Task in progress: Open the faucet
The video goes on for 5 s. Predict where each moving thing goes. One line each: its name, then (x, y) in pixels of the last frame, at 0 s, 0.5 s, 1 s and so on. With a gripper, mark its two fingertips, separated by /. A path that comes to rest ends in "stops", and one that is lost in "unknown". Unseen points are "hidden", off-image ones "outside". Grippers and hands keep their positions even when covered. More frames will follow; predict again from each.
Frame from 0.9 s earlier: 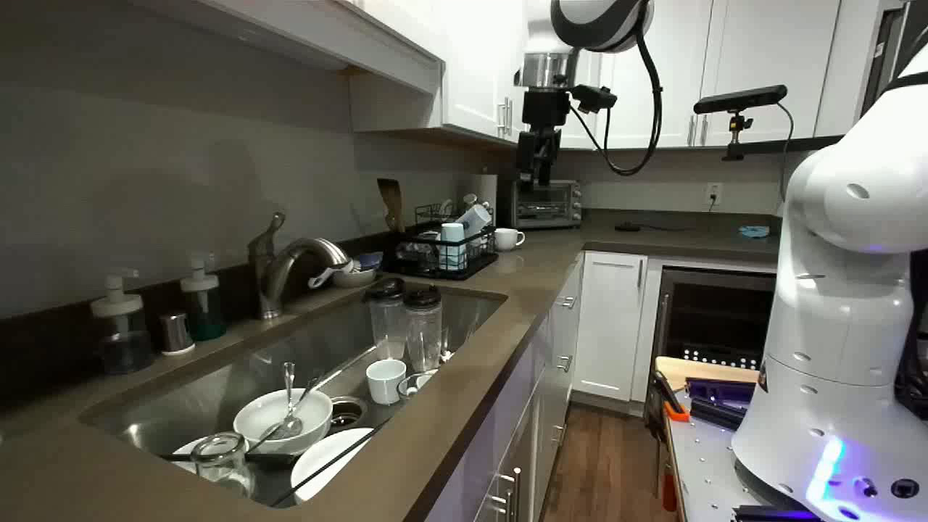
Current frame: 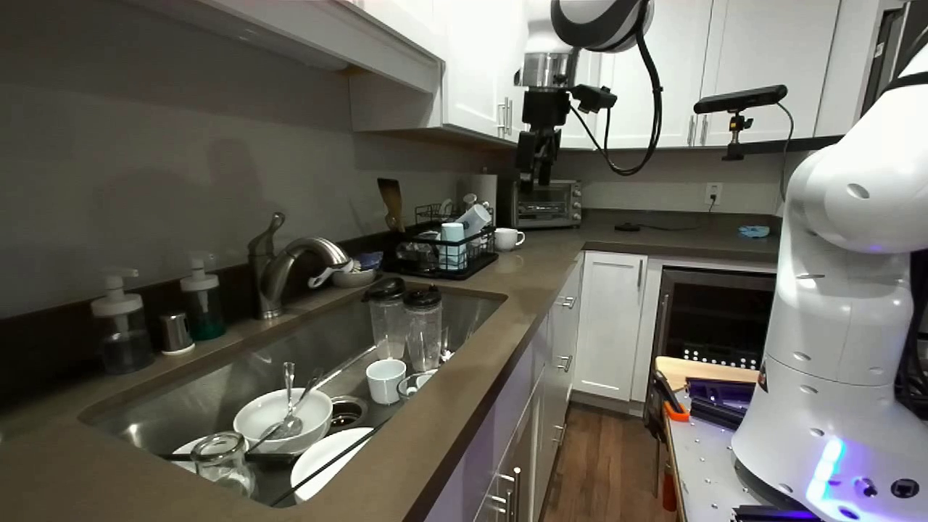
gripper: (543, 186)/(526, 194) (539, 186)/(521, 196) (486, 174)/(463, 184) (418, 158)/(386, 159) (373, 172)/(337, 167) (361, 160)/(323, 153) (347, 175)/(307, 168) (324, 177)/(296, 176) (281, 197)/(272, 197) (281, 211)/(279, 211) (279, 217)/(277, 217)

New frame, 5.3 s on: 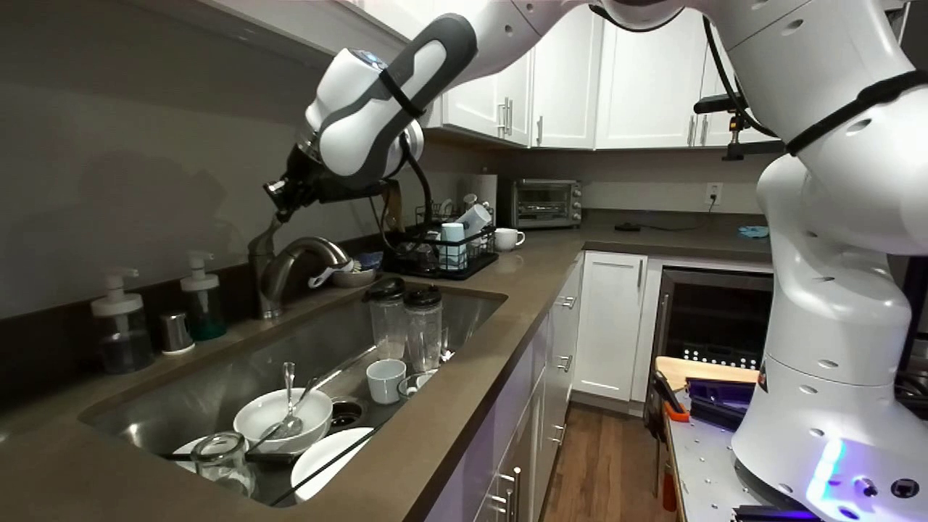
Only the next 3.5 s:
gripper: (282, 219)/(281, 219) (286, 221)/(285, 221) (283, 228)/(281, 228) (272, 208)/(270, 208) (256, 185)/(254, 185) (261, 186)/(260, 186) (272, 189)/(270, 189) (276, 187)/(274, 187)

